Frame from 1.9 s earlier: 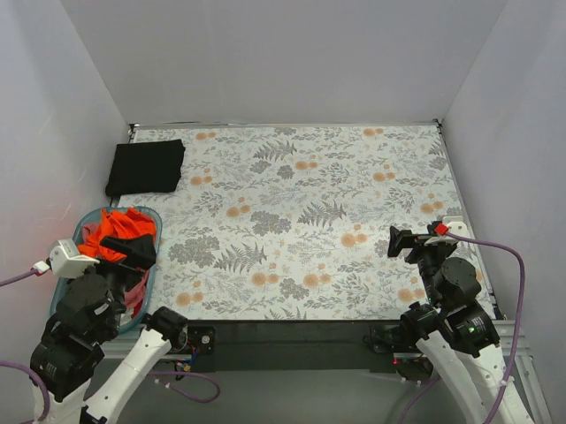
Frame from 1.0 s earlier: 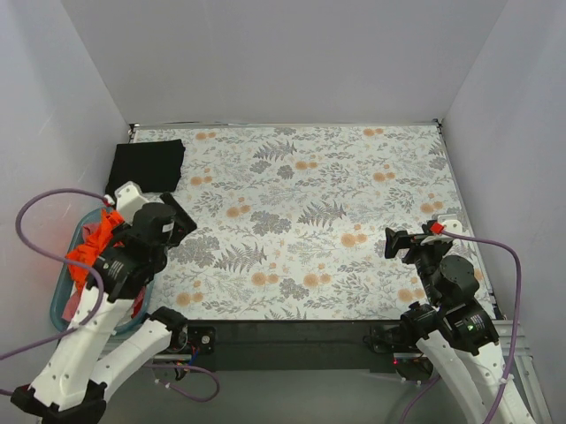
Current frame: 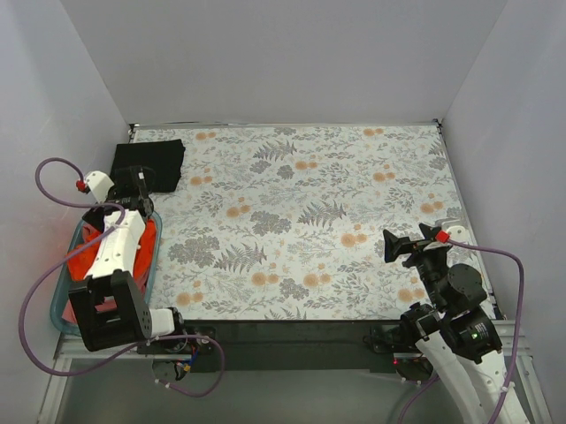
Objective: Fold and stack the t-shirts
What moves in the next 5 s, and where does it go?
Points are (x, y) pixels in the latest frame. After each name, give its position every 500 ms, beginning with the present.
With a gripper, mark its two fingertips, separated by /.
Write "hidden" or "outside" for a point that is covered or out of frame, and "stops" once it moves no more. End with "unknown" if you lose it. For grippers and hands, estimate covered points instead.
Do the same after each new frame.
orange t-shirt: (111, 246) (106, 236) (188, 192) (279, 209) (297, 219) (297, 219) (297, 219) (297, 219) (306, 216) (374, 201) (378, 201)
robot's left gripper: (106, 234)/(125, 211) (111, 216)/(113, 214) (212, 136)/(215, 136) (293, 195)/(322, 202) (212, 212)/(238, 205) (206, 230)/(231, 224) (215, 234)/(241, 229) (225, 243)/(250, 239) (249, 241)/(273, 236) (270, 251)/(294, 246) (306, 240)/(329, 237)
robot's right gripper: (385, 229)/(418, 223) (380, 230)/(412, 223) (383, 227)/(416, 222) (381, 216)/(415, 208) (344, 230)/(368, 225) (322, 202)/(340, 199) (320, 186)/(335, 186) (315, 185)/(324, 185) (320, 179)/(320, 179) (416, 173)/(416, 173) (396, 195)/(396, 195)

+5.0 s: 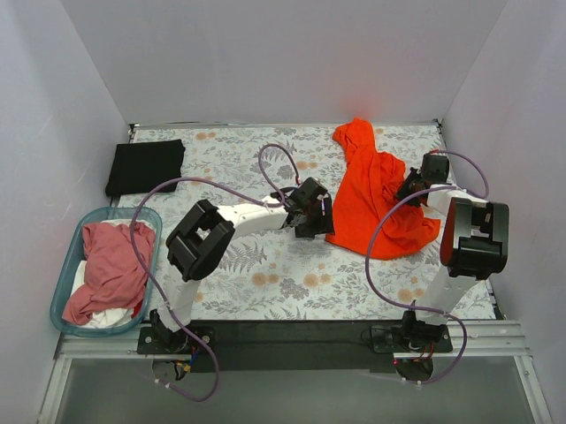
orange t-shirt: (378, 201) (353, 204) (305, 210) (301, 211) stops
robot's left gripper: (314, 237)/(334, 234) (293, 230)/(294, 229) (194, 160)/(205, 158) (228, 191)/(255, 187) (249, 266)/(267, 264) (261, 266)/(276, 270) (264, 268)/(268, 270) (228, 263)/(229, 264) (214, 258)/(215, 258) (215, 257)/(217, 257) (223, 229)/(243, 228)
robot's right gripper: (396, 197)/(396, 197) (403, 198)/(403, 198) (413, 213)/(413, 213) (370, 214)/(381, 216) (338, 232)/(348, 231) (341, 231)/(351, 230) (343, 231)/(354, 230) (356, 220)/(366, 220) (359, 216)/(367, 218) (379, 233)/(387, 237) (365, 208)/(375, 209)

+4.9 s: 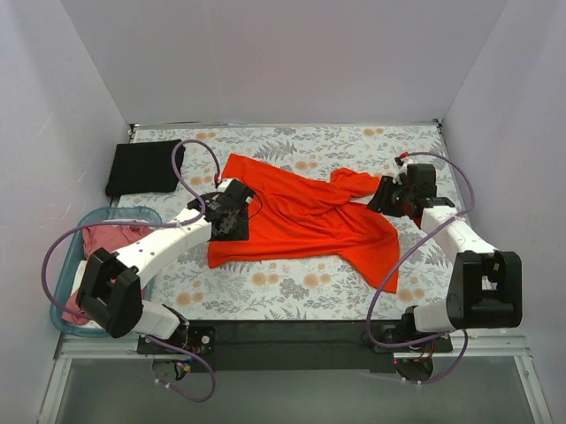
orange t-shirt: (302, 218) (300, 207) (298, 195) (297, 188) stops
robot's left gripper: (220, 237)/(239, 236) (231, 224)/(240, 223) (226, 196)/(232, 194) (218, 184)/(235, 178) (196, 229)/(213, 221) (200, 230)/(213, 225) (203, 226)/(215, 221) (204, 227)/(216, 222) (211, 224)/(213, 223) stops
robot's right gripper: (368, 206)/(378, 208) (363, 218)/(371, 219) (364, 198)/(371, 200) (367, 176)/(379, 179) (369, 231)/(382, 233) (371, 234)/(385, 236) (374, 237)/(387, 238) (377, 240)/(391, 241) (379, 243)/(393, 245) (376, 249)/(388, 251) (375, 246)/(386, 248)

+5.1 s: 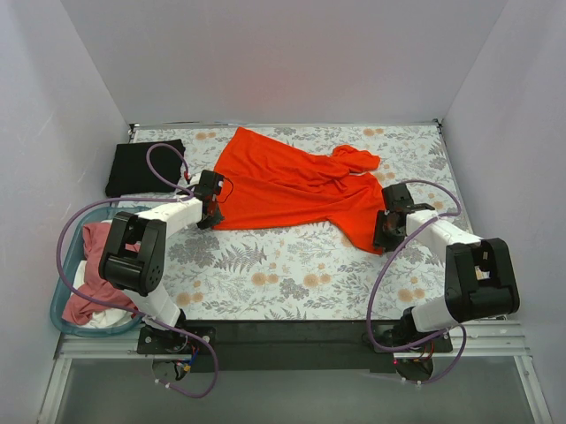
orange t-shirt: (297, 188) (297, 188) (297, 188) (302, 154) (334, 182) (306, 230) (294, 235) (291, 231) stops
robot's left gripper: (209, 225)/(211, 224) (209, 225)/(211, 225) (208, 224)/(210, 223) (181, 121)/(183, 120) (139, 100)/(142, 98) (208, 145)/(210, 144) (210, 182)/(212, 181) (210, 171)/(212, 170) (208, 164)/(210, 163) (206, 171)/(207, 170) (202, 175)/(203, 174)
robot's right gripper: (376, 248)/(386, 250) (377, 246)/(379, 246) (382, 238)/(382, 238) (444, 124)/(444, 124) (554, 125)/(554, 125) (429, 124)/(429, 124) (382, 156)/(382, 156) (374, 149)/(374, 149) (373, 147)/(373, 147) (375, 157)/(375, 157) (368, 186)/(368, 186)

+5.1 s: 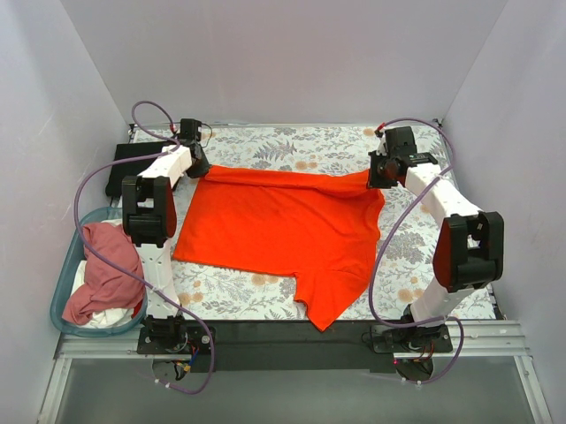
robot's left gripper: (201, 176)/(203, 175) (199, 172)/(201, 171) (192, 187)/(205, 181) (196, 174)/(206, 169) (203, 180)/(211, 176) stops
robot's right gripper: (368, 186)/(368, 186) (366, 193)/(366, 193) (362, 207)/(369, 209) (378, 189)/(383, 192) (376, 195)/(381, 197) (398, 196)/(398, 196) (375, 184)/(378, 186) (366, 191)/(369, 193) (366, 192)/(370, 195) (366, 196)/(366, 196) (367, 210)/(367, 210)

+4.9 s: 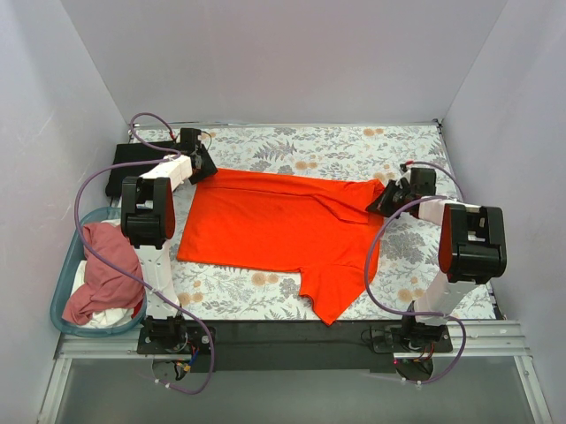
robot's left gripper: (202, 180)/(212, 175) (202, 180)/(212, 175) (202, 180)/(212, 175) (202, 180)/(212, 175) (202, 181)/(212, 175) (201, 181)/(212, 175) (201, 181)/(214, 175) (201, 181)/(215, 175) (199, 181)/(219, 172) (200, 170)/(223, 160) (199, 227)/(224, 219)
robot's right gripper: (367, 208)/(367, 208) (367, 209)/(373, 213) (379, 181)/(385, 186) (376, 182)/(379, 186) (381, 182)/(381, 182) (384, 183)/(384, 183) (385, 168)/(390, 172) (367, 183)/(371, 186) (374, 170)/(379, 173) (350, 169)/(359, 169) (328, 209)/(333, 206)

